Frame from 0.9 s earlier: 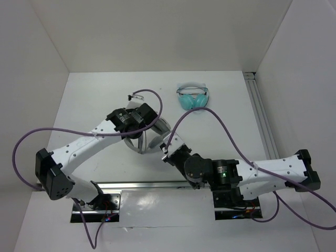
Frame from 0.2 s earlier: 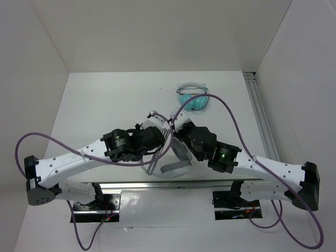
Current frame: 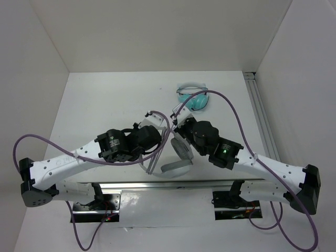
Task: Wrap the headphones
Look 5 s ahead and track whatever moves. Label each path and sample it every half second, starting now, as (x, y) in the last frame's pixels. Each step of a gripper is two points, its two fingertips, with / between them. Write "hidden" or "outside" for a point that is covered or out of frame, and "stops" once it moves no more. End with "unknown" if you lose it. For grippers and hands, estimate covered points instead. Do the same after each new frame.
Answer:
grey-white headphones with cable: (166, 154) (160, 162) (158, 152) (155, 146) (162, 144) (170, 140) (179, 140) (189, 146) (195, 142) (200, 134) (203, 132)
robot's left gripper: (141, 140)/(142, 141) (138, 144)/(139, 145) (135, 132)/(136, 133) (128, 129)/(129, 129) (138, 127)/(139, 128) (143, 122)/(145, 123) (151, 125)/(153, 126) (163, 134)/(164, 135) (171, 135)/(172, 135) (176, 130)/(177, 130) (173, 130)/(188, 130)
robot's right gripper: (177, 116)/(178, 115) (177, 111)/(180, 109) (177, 117)/(177, 117) (166, 127)/(167, 125) (174, 120)/(189, 108) (188, 110)/(207, 105) (209, 102)/(230, 104) (215, 104)/(237, 107) (217, 104)/(239, 107) (213, 106)/(235, 108) (209, 107)/(231, 108)

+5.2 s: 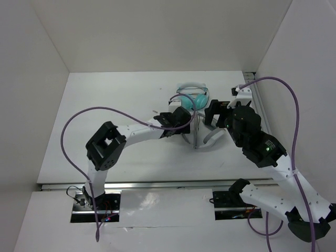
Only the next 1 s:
robot's left gripper: (170, 128)/(186, 128) (126, 124)/(145, 121) (92, 148)/(111, 146)
robot's right gripper: (206, 109)/(228, 108) (222, 107)/(243, 106) (238, 129)/(260, 127)

